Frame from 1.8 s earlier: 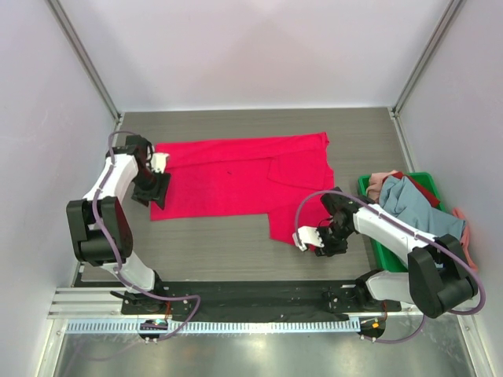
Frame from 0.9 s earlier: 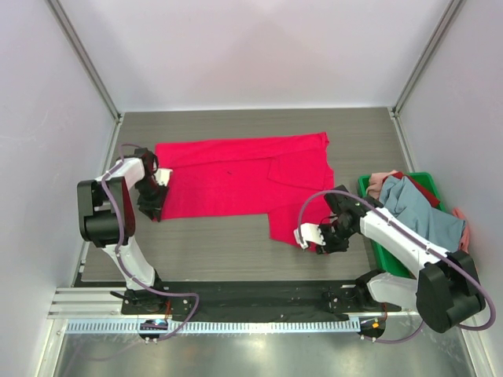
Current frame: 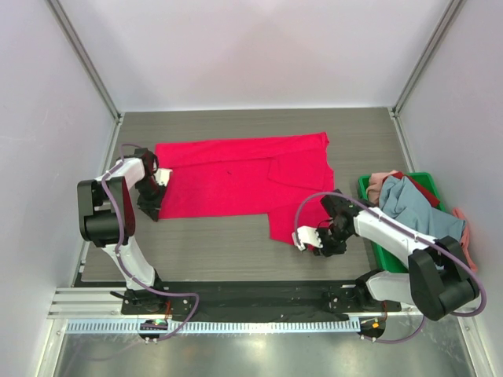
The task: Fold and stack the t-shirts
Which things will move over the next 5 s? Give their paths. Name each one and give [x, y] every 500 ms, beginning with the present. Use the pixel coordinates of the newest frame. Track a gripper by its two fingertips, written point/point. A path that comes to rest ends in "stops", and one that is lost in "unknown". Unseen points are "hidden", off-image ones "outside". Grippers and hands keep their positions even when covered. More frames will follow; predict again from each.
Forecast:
red t-shirt: [251, 181] [251, 181] [253, 175] [247, 165] [245, 162] stops
robot's left gripper: [157, 220]/[157, 220] [157, 220]/[157, 220] [153, 191]/[153, 191] [158, 173]/[158, 173] [159, 167]/[159, 167] [152, 167]/[163, 169] [168, 169]/[169, 169] [170, 181]/[170, 181] stops
robot's right gripper: [325, 255]/[323, 249] [324, 235]/[324, 235] [322, 198]/[322, 198] [321, 142]/[321, 142] [316, 120]/[316, 120] [310, 120]/[315, 114] [292, 146]/[297, 138] [286, 161]/[290, 153] [285, 164]/[288, 156] [286, 164]/[287, 163] [274, 145]/[275, 140]

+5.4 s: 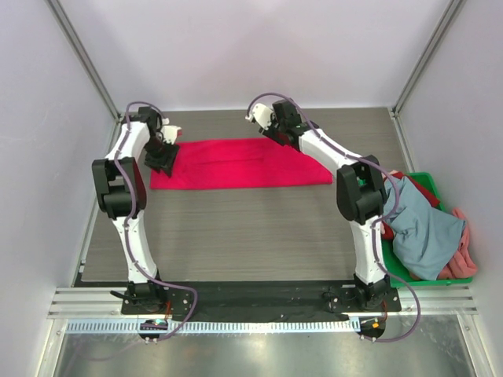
red t-shirt: [243, 163] [243, 163] [242, 163] [239, 169] [239, 175] [234, 179] [232, 178] stops
robot's left gripper: [162, 173]/[172, 176] [157, 178]/[163, 184] [159, 186]/[159, 186] [159, 209]/[159, 209] [176, 220]/[176, 220] [205, 232]/[206, 235] [211, 232]/[212, 236] [195, 246]/[196, 249] [196, 245]/[198, 248] [196, 233]/[197, 235] [193, 237]/[194, 239]
robot's right gripper: [278, 135]/[282, 128] [285, 140]/[290, 133] [288, 145]/[294, 137] [309, 145]/[314, 139] [305, 158]/[309, 153] [288, 134]/[292, 130] [279, 128]/[286, 122] [281, 131]/[289, 126] [281, 147]/[288, 142] [280, 147]/[288, 143] [278, 143]/[285, 139]

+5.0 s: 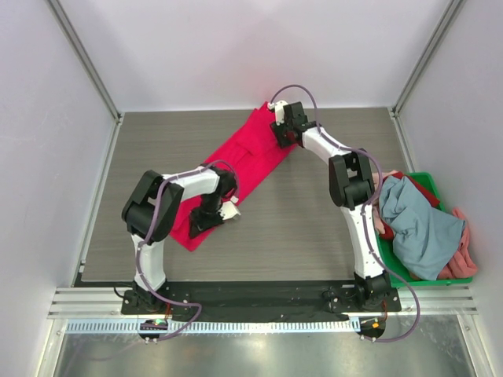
red t-shirt: [230, 177] [234, 183] [239, 186] [242, 188] [242, 188] [242, 188] [242, 188] [242, 188] [242, 188] [245, 179] [246, 167]
robot's left gripper: [193, 237]/[194, 239] [213, 245]/[213, 248] [247, 251]/[247, 253] [271, 249]/[272, 252] [258, 184]/[268, 209] [186, 189]/[207, 188] [196, 249]/[210, 242] [200, 252]/[208, 247] [201, 254]/[204, 252] [205, 239]/[205, 239] [209, 188]/[209, 188]
robot's right gripper: [278, 143]/[285, 139] [272, 141]/[279, 137] [271, 139]/[278, 135] [263, 134]/[271, 128] [284, 91]/[296, 88] [281, 182]/[291, 186] [268, 243]/[279, 249] [264, 252]/[274, 258] [261, 253]/[269, 258] [272, 254]/[272, 254] [270, 194]/[270, 194]

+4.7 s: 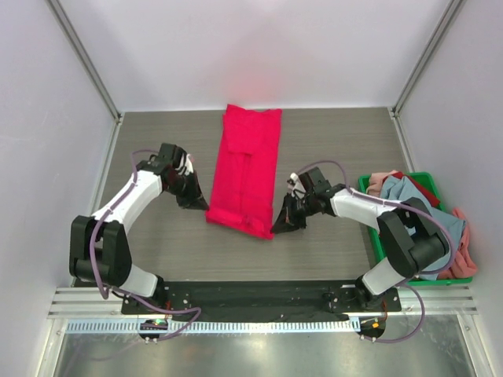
red t-shirt: [246, 171] [246, 164] [247, 157] [247, 157] [247, 157] [247, 157] [247, 157] [247, 160] [248, 162] [249, 165] [248, 157]
robot's left gripper: [208, 208]/[208, 208] [210, 170]/[210, 170] [216, 160]/[217, 160] [202, 166]/[214, 162] [204, 202]/[213, 195] [207, 202]/[215, 195] [210, 198]/[215, 195] [217, 201]/[217, 201] [219, 196]/[219, 196] [218, 196]/[218, 196] [222, 140]/[222, 140]
robot's right gripper: [273, 232]/[273, 232] [270, 173]/[270, 173] [267, 165]/[268, 165] [276, 171]/[285, 173] [274, 201]/[281, 207] [266, 202]/[272, 208] [267, 203]/[270, 206] [272, 206]/[272, 206] [282, 200]/[282, 200] [284, 201]/[284, 201] [279, 137]/[279, 137]

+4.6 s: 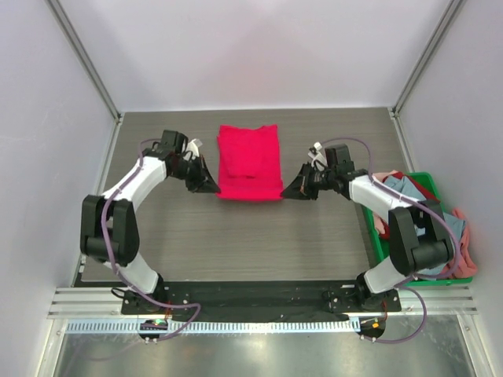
red t-shirt: [249, 163] [248, 155] [248, 148] [248, 148] [248, 148] [239, 148] [191, 146] [153, 142] [149, 139] [155, 146] [162, 179]
robot's left gripper: [220, 190]/[220, 190] [224, 131]/[224, 131] [214, 131]/[225, 128] [207, 138]/[216, 133] [219, 142]/[226, 137] [230, 142]/[230, 142] [174, 144]/[174, 144] [133, 128]/[133, 128] [130, 132]/[131, 132] [135, 141]/[135, 141] [144, 175]/[144, 175]
robot's right gripper: [284, 195]/[284, 195] [277, 131]/[277, 131] [271, 124]/[280, 126] [262, 130]/[271, 130] [261, 147]/[271, 148] [263, 146]/[273, 146] [278, 130]/[288, 129] [279, 133]/[289, 131] [277, 134]/[287, 132] [274, 135]/[285, 133] [278, 143]/[287, 140]

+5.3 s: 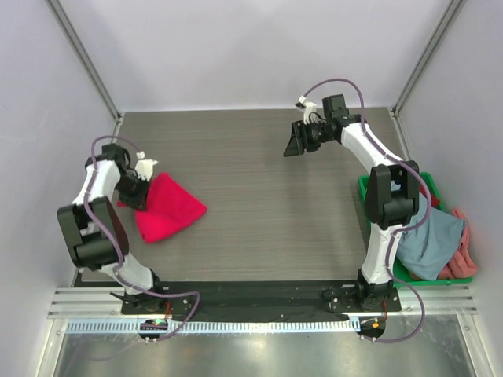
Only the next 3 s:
red t-shirt: [163, 207] [144, 248] [124, 249] [117, 251] stops
robot's left gripper: [145, 212]/[146, 212] [119, 244]/[119, 244] [100, 237]/[101, 237] [97, 242]/[97, 242] [90, 243]/[99, 244] [100, 135]/[131, 144] unknown
robot's right gripper: [284, 155]/[292, 152] [285, 160]/[292, 157] [285, 160]/[292, 157] [285, 161]/[292, 159] [285, 163]/[292, 160] [289, 146]/[307, 138] unknown

